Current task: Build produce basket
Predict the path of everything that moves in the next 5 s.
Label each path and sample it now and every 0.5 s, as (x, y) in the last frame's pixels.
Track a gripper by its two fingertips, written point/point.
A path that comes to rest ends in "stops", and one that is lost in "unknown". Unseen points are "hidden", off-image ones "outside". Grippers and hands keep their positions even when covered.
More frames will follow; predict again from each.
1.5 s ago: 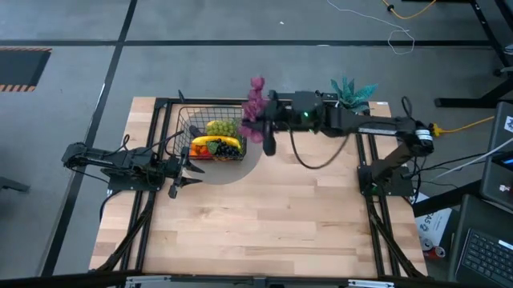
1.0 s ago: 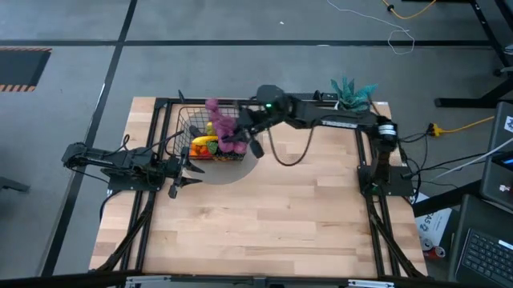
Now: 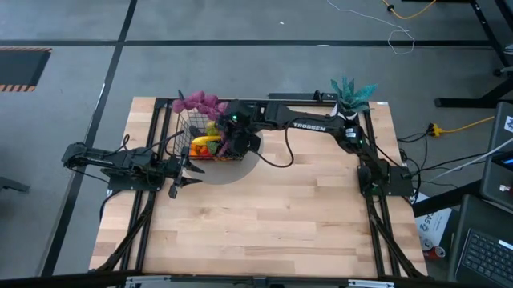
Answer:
purple grape bunch: (208, 114) (209, 119) (210, 124) (211, 128) (212, 126) stops
robot's right gripper: (225, 141)/(223, 141) (230, 149)/(229, 149) (230, 146)/(228, 145) (230, 139)/(228, 138) (230, 142)/(227, 141) (232, 133)/(230, 132) (235, 133)/(228, 126) (237, 125)/(230, 118) (245, 118)/(242, 107) (273, 126)/(273, 114) (275, 157)/(277, 146)

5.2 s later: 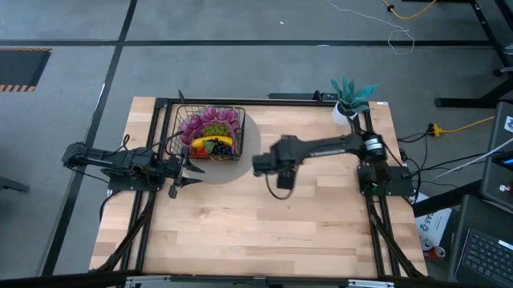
robot's right gripper: (286, 167)/(287, 156) (303, 183)/(306, 171) (311, 182)/(312, 172) (316, 178)/(317, 167) (328, 172)/(328, 160) (327, 179)/(326, 167) (327, 182)/(325, 170) (328, 188)/(324, 176) stops

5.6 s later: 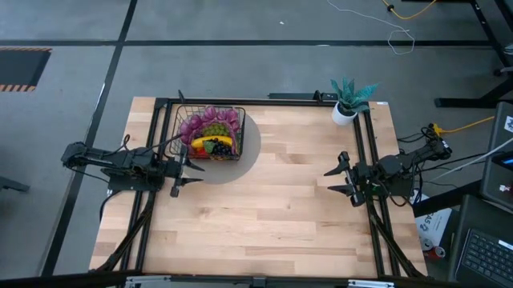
robot's right gripper: (328, 187)/(324, 175) (327, 187)/(324, 175) (327, 187)/(324, 175) (327, 186)/(324, 174) (324, 177)/(322, 165) (322, 176)/(321, 164) (323, 182)/(320, 170) stops

